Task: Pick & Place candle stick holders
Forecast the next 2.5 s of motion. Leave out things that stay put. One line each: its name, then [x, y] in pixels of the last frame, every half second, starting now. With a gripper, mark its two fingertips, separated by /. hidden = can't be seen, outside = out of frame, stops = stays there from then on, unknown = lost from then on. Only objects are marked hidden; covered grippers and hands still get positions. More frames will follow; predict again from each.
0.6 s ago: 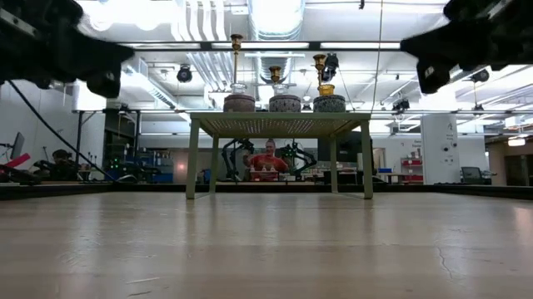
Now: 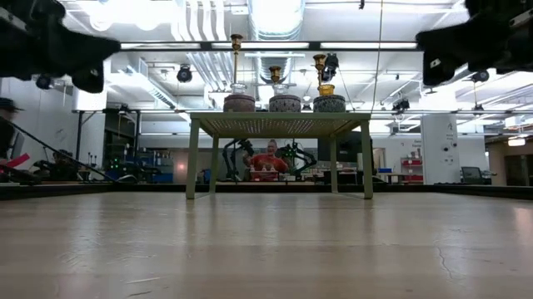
robot's left gripper: [121, 59]/[121, 59] [127, 72]/[127, 72] stops
robot's right gripper: [416, 39]/[416, 39] [432, 30]/[432, 30] [431, 35]/[431, 35] stops

